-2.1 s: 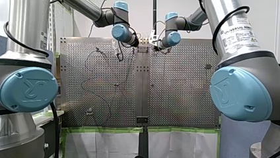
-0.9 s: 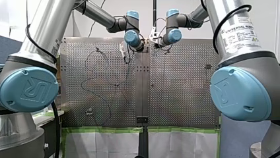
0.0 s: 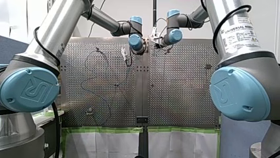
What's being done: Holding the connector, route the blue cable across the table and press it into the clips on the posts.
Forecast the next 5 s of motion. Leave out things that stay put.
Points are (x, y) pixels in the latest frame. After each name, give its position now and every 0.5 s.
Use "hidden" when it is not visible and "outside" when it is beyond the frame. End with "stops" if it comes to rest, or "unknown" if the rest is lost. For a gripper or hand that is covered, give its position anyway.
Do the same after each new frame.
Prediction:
blue cable with connector: (107, 79) (107, 79) (107, 79) (108, 79) (110, 79) (112, 79) (114, 79) (115, 78) (115, 78) stops
robot's left gripper: (142, 50) (142, 50) (141, 53) (142, 60) (143, 68) (142, 82) (143, 88) (146, 87) (146, 89) (145, 86) (146, 84)
robot's right gripper: (157, 45) (157, 45) (155, 47) (157, 57) (160, 65) (163, 78) (165, 82) (166, 84) (169, 85) (172, 84) (175, 83)

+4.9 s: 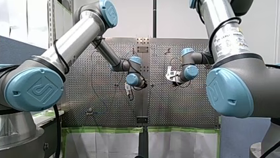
robot's left gripper: (146, 84) (147, 86) (146, 84) (151, 85) (161, 82) (161, 88) (164, 85) (164, 83) (165, 84) (165, 83) (163, 79)
robot's right gripper: (174, 83) (177, 83) (175, 82) (175, 82) (176, 82) (176, 79) (177, 79) (177, 79) (177, 79) (177, 79) (176, 72)

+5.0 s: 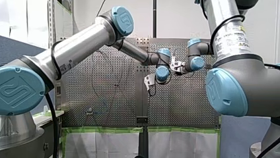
robot's left gripper: (163, 79) (162, 65) (163, 60) (162, 54) (161, 53) (160, 56) (163, 57) (163, 59) (163, 54) (157, 46) (157, 36)
robot's right gripper: (176, 72) (177, 58) (177, 50) (176, 49) (178, 48) (181, 49) stops

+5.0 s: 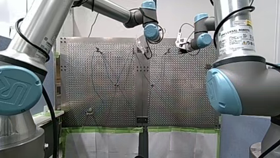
robot's left gripper: (157, 36) (156, 40) (154, 47) (154, 66) (150, 79) (140, 88) (136, 93) (131, 97) (128, 98) stops

